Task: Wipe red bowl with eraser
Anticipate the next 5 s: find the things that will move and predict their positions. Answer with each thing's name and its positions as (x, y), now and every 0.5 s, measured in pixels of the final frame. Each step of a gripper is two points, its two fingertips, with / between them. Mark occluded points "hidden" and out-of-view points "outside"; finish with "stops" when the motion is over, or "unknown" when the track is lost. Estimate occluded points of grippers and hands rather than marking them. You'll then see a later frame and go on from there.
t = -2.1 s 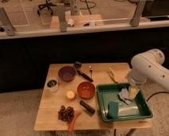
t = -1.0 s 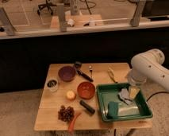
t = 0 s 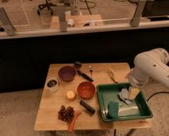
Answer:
robot's right gripper: (130, 98)/(125, 79) (122, 104)/(117, 82) (113, 111)/(107, 88) (113, 111)/(106, 88) (104, 115)/(97, 94) (98, 118)/(92, 98) (96, 119)/(90, 100) (95, 120)/(90, 102) (94, 122)/(89, 104) (92, 117)/(90, 109) (91, 111)/(90, 110)

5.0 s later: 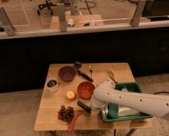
black eraser: (85, 107) (88, 103) (89, 98) (90, 95) (89, 93) (88, 91) (88, 89) (88, 88) (85, 89) (84, 92) (85, 90)
robot's right gripper: (91, 111)/(90, 110) (94, 107)/(94, 106) (97, 100)/(97, 99) (97, 98)/(97, 97) (96, 95)/(96, 94) (95, 93)/(95, 92) (95, 90)/(95, 89) (94, 88)/(94, 88) (91, 90)/(91, 89) (91, 92)/(91, 91) (95, 91)/(95, 90)

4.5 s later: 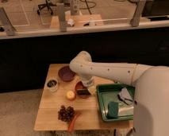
black eraser: (84, 92) (85, 90) (85, 87) (84, 87) (82, 90) (85, 92) (85, 89) (83, 86) (81, 89) (83, 91) (87, 90)
red bowl: (84, 89) (84, 89) (84, 89) (83, 89) (82, 89) (82, 90) (82, 91) (82, 91) (81, 91) (82, 91) (82, 92)
yellow-red apple: (71, 96) (71, 96) (71, 96) (71, 96) (70, 96) (70, 97) (70, 98) stops
robot's right gripper: (91, 92)/(91, 91) (95, 91)/(95, 90) (94, 86)/(94, 85) (89, 86)/(88, 86) (88, 90)/(87, 89) (92, 92)/(91, 91) (93, 87)/(93, 87) (89, 86)/(89, 85) (87, 88)/(87, 87) (90, 91)/(90, 91) (94, 90)/(93, 90)

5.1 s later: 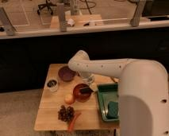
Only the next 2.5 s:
black eraser: (87, 90) (85, 92) (83, 93) (81, 93) (81, 91) (82, 88)
robot's right gripper: (94, 90)/(93, 89) (89, 87)/(89, 87) (86, 91)/(86, 90) (89, 92)/(88, 92) (92, 90)/(91, 89) (90, 86)/(90, 86)

